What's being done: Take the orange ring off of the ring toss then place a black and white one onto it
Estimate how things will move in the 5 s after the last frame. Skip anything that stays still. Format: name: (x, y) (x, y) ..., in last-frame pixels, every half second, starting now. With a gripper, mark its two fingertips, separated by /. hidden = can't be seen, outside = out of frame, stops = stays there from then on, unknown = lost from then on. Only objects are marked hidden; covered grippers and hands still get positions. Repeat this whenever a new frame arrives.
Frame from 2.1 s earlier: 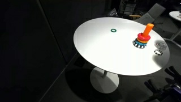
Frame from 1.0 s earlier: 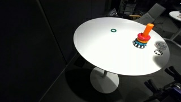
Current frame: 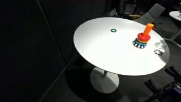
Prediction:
gripper: outside outside/(179, 36) (173, 36)/(167, 40) (165, 36)/(159, 40) (158, 36)/(153, 40) (155, 36)/(150, 40) (154, 37)/(148, 41) (153, 37)/(148, 40) (152, 35)/(148, 39) (150, 34)/(148, 38) (150, 34)/(148, 37)

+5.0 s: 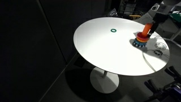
red-orange ring: (143, 36) (143, 36) (143, 36) (142, 36) (142, 36) (141, 37) (140, 36) (140, 36) (139, 35) (139, 34) (140, 32)
ring toss stand with orange post: (142, 37) (142, 37) (142, 37) (141, 37) (141, 37) (140, 37) (139, 37) (139, 36) (138, 36) stops
gripper: (150, 34)/(148, 37) (150, 34)/(149, 37) (150, 33)/(148, 36) (148, 34)/(147, 37) (148, 34)/(146, 37) (146, 36)/(145, 39) (145, 36)/(143, 40) (144, 36)/(142, 39) (144, 36)/(142, 39) (144, 35)/(142, 39) (145, 33)/(142, 36)

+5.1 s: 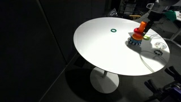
red-orange ring: (140, 32) (141, 26) (143, 21) (144, 18) (142, 21) (142, 27) (143, 34) (142, 40) (144, 48) (145, 51) (145, 54)
gripper: (145, 32)/(143, 36) (146, 27)/(144, 30) (149, 23)/(146, 26) (150, 21)/(148, 24) (148, 23)/(147, 26) (148, 28)/(148, 31) (149, 36)/(149, 39) (148, 41)/(147, 45) (148, 45)/(147, 50) (153, 46)/(152, 51) (161, 45)/(159, 50)

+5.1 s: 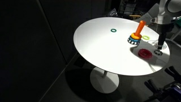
gripper: (161, 44)/(160, 49) (160, 43)/(157, 48) (159, 43)/(153, 48) (160, 45)/(153, 49) (162, 46)/(155, 50) (162, 47)/(154, 52) (159, 49)/(152, 53) (157, 48)/(150, 53) (156, 50)/(150, 53) stops

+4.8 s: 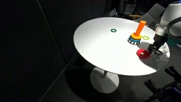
black and white ring: (158, 52) (158, 52) (158, 52) (158, 52) (158, 51) (159, 47) (160, 41) (160, 33) (155, 26) (151, 22) (148, 19)
gripper: (156, 50)/(150, 54) (158, 50)/(151, 54) (157, 51)/(152, 53) (155, 52)/(153, 53) (157, 51)/(156, 52) (157, 47)/(156, 48) (158, 41)/(157, 41) (159, 34)/(157, 34) (155, 27)/(154, 27) (151, 22)/(150, 22) (149, 18)/(147, 18)

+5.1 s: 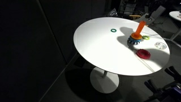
black and white ring: (148, 18) (145, 19) (143, 20) (141, 21) (141, 20) (143, 19) (144, 19) (143, 19) (142, 20) stops
gripper: (148, 18)/(147, 18) (146, 18)/(145, 18) (144, 19)/(143, 20) (142, 20)/(141, 20) (142, 19)/(141, 20) (144, 18)/(143, 18) (145, 18)/(144, 19) (144, 18)/(143, 19) (143, 20)/(142, 20) stops

